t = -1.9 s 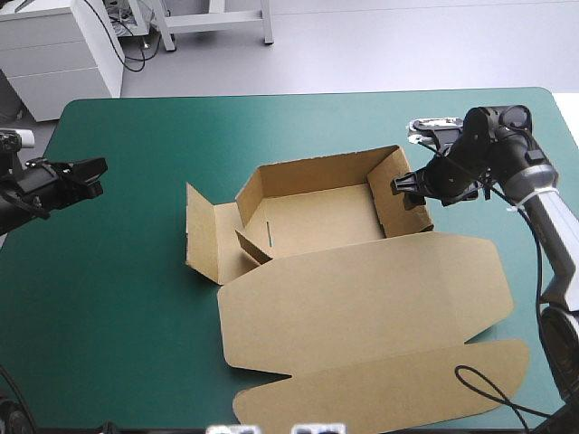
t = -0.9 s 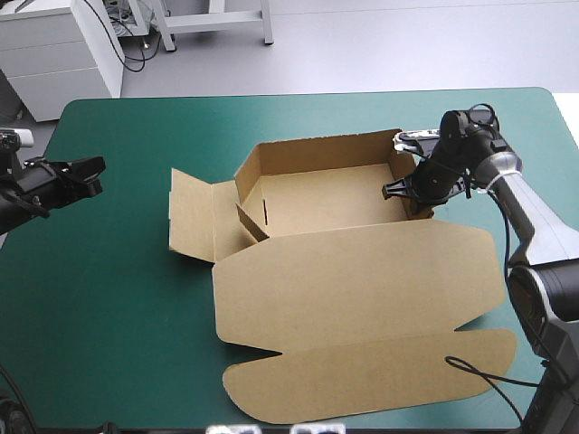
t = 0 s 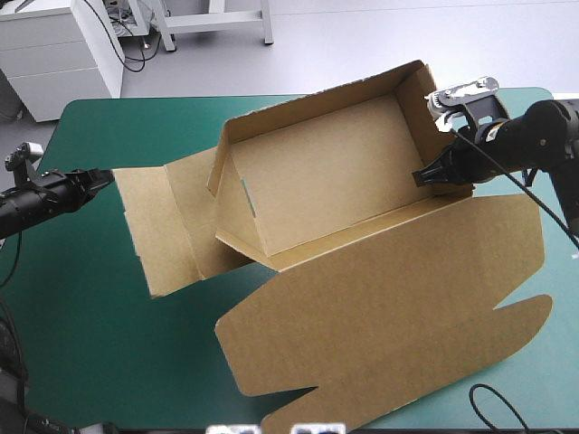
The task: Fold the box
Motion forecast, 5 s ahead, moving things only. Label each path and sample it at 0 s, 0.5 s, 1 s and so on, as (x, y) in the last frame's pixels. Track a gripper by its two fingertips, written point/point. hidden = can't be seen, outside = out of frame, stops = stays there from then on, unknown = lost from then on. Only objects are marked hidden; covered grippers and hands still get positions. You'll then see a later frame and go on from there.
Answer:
brown cardboard box: (346, 238) (318, 231) (335, 242) (342, 240) (349, 238) (352, 240) (353, 243) (353, 245) (345, 227) stops
left gripper: (113, 173)/(114, 178) (143, 193)/(143, 198) (197, 180)/(197, 186) (217, 160)/(217, 166) (237, 139)/(237, 146) (250, 145)/(250, 152) (250, 141)/(251, 149) (262, 155)/(262, 161) (255, 161)/(255, 167) (251, 166)/(251, 172) (247, 171)/(247, 177)
right gripper: (436, 185)/(442, 184) (407, 166)/(413, 165) (402, 167)/(408, 165) (404, 167)/(410, 165) (406, 167)/(413, 165) (407, 169)/(413, 167) (408, 170)/(414, 168) (406, 172)/(412, 170) (397, 157)/(403, 156) (393, 154)/(400, 153) (391, 154)/(397, 152)

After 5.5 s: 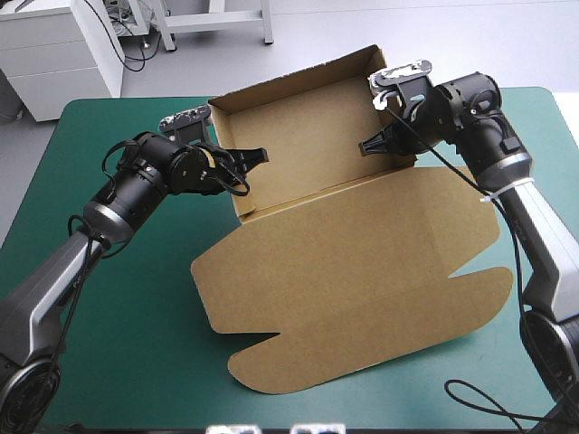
brown cardboard box: (346, 226) (342, 242) (339, 258) (336, 265) stops
left gripper: (244, 176)/(244, 182) (251, 182)/(249, 187) (257, 188)/(254, 192) (261, 188)/(257, 191) (264, 182)/(260, 185) (267, 177)/(262, 179) (247, 140)/(236, 144) (222, 95)/(203, 102) (180, 142)/(168, 165) (129, 241)/(132, 288) (79, 337)/(96, 409)
right gripper: (389, 154)/(395, 152) (389, 172)/(395, 171) (390, 191)/(395, 190) (385, 194)/(397, 192) (377, 187)/(400, 184) (370, 179)/(403, 176) (376, 155)/(411, 151) (385, 127)/(419, 122) (385, 133)/(419, 129) (380, 160)/(414, 154) (375, 186)/(409, 180)

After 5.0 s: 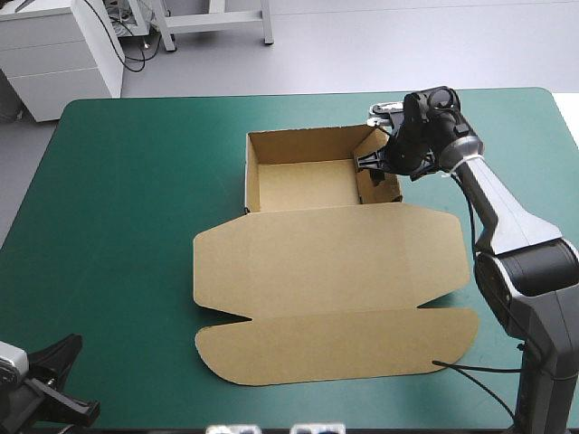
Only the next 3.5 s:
brown cardboard box: (332, 263) (332, 261) (336, 224) (498, 150) (515, 185) (507, 203) stops
left gripper: (79, 337)/(96, 409) (116, 339)/(129, 408) stops
right gripper: (375, 185)/(409, 180) (377, 199)/(399, 197) (389, 166)/(395, 165) outside (577, 169)/(577, 172) (576, 167)/(577, 175) outside (509, 160)/(538, 164)

